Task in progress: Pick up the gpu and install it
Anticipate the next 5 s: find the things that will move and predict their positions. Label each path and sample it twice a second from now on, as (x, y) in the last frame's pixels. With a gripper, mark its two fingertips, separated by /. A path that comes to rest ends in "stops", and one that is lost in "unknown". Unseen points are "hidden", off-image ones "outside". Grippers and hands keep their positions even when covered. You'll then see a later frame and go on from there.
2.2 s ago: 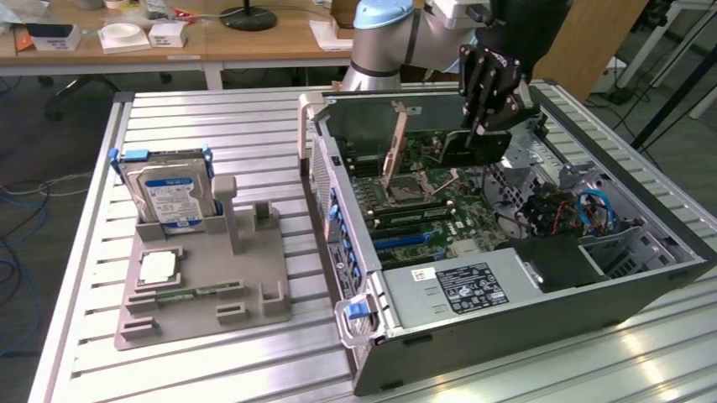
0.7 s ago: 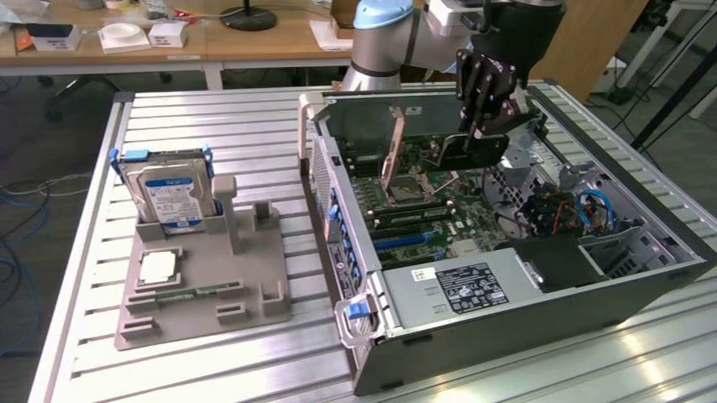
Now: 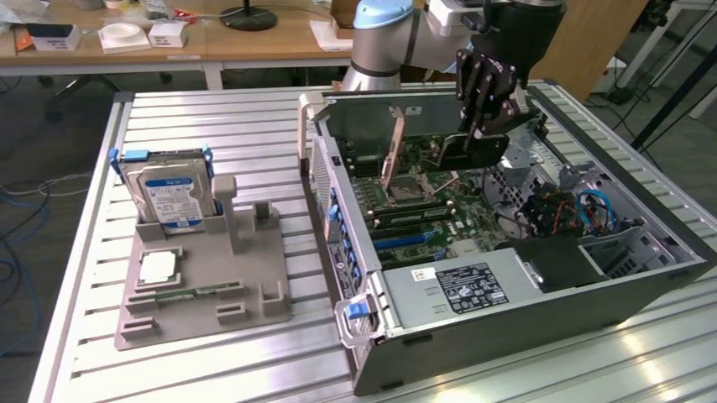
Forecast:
graphics card with metal bracket: (446, 156) (446, 156) (445, 156) (445, 158) (444, 160) (444, 162) (444, 165) (444, 167) (443, 169) stops
gripper: (464, 142)/(469, 151) (464, 142)/(469, 151) (463, 143)/(469, 152) (463, 145)/(468, 153) (463, 147)/(468, 155) (462, 149)/(468, 157) (462, 151)/(467, 159) (461, 153)/(467, 161) (461, 155)/(466, 163) stops

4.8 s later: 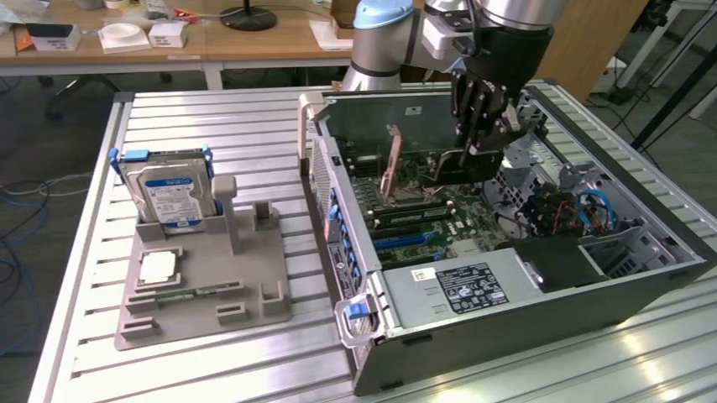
graphics card with metal bracket: (441, 172) (441, 174) (440, 176) (439, 178) (438, 179) (438, 181) (437, 183) (437, 183) (436, 185) stops
gripper: (460, 158)/(465, 166) (459, 160)/(465, 168) (459, 162)/(464, 170) (458, 164)/(463, 172) (458, 165)/(463, 174) (457, 167)/(462, 175) (456, 169)/(461, 177) (455, 169)/(460, 177) (455, 170)/(460, 178) (453, 175)/(458, 183) (450, 179)/(455, 187)

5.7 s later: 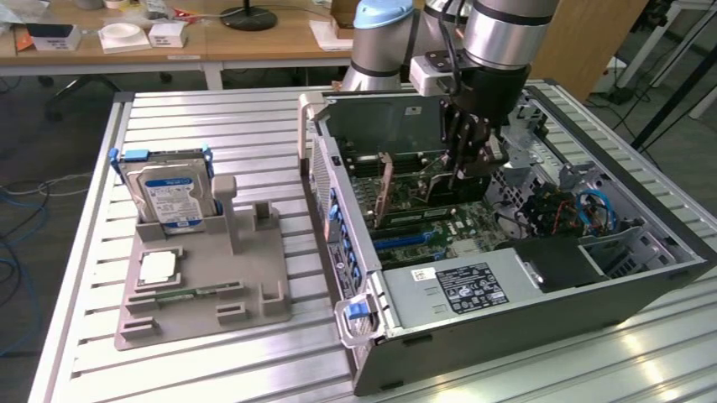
graphics card with metal bracket: (432, 194) (432, 194) (432, 195) (431, 196) (430, 199) (429, 202) (427, 206) (425, 210) (418, 214) (414, 216) (411, 217)
gripper: (450, 180)/(455, 188) (450, 180)/(455, 188) (450, 181)/(454, 189) (449, 183)/(453, 191) (448, 185)/(452, 193) (446, 189)/(451, 197) (444, 194)/(448, 202) (441, 199)/(446, 208) (433, 204)/(437, 212) (428, 206)/(432, 215) (427, 207)/(431, 215)

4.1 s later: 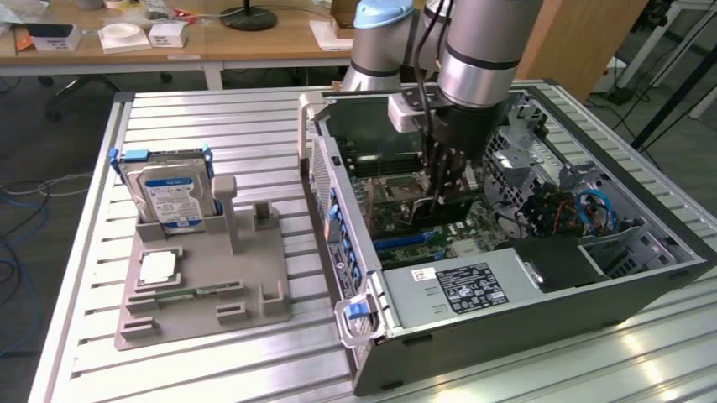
graphics card with metal bracket: (417, 215) (413, 216) (411, 217) (410, 218) (410, 219) (407, 220) (405, 222) stops
gripper: (431, 204)/(435, 213) (427, 207)/(432, 215) (427, 207)/(431, 215) (426, 207)/(431, 216) (426, 208)/(430, 217) (422, 210)/(427, 218) (420, 211)/(424, 219) (413, 215)/(417, 223) stops

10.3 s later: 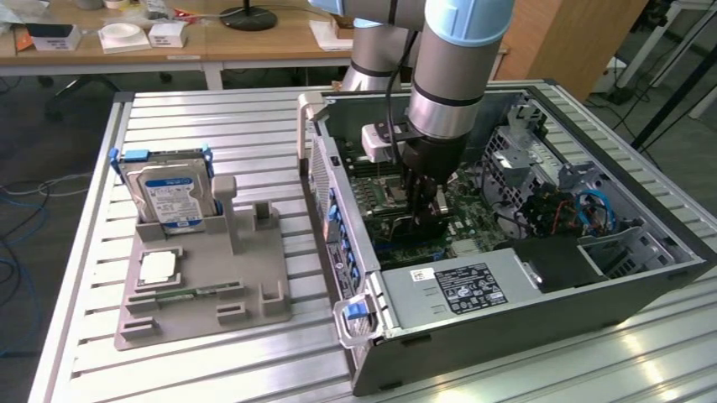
gripper: (410, 223)/(414, 231) (410, 223)/(414, 231) (410, 223)/(414, 231) (409, 219)/(416, 234) (408, 215)/(418, 237) (409, 210)/(420, 234) (411, 203)/(422, 227) (411, 201)/(423, 224) (412, 204)/(421, 222) (415, 210)/(418, 217) (416, 213)/(417, 214)

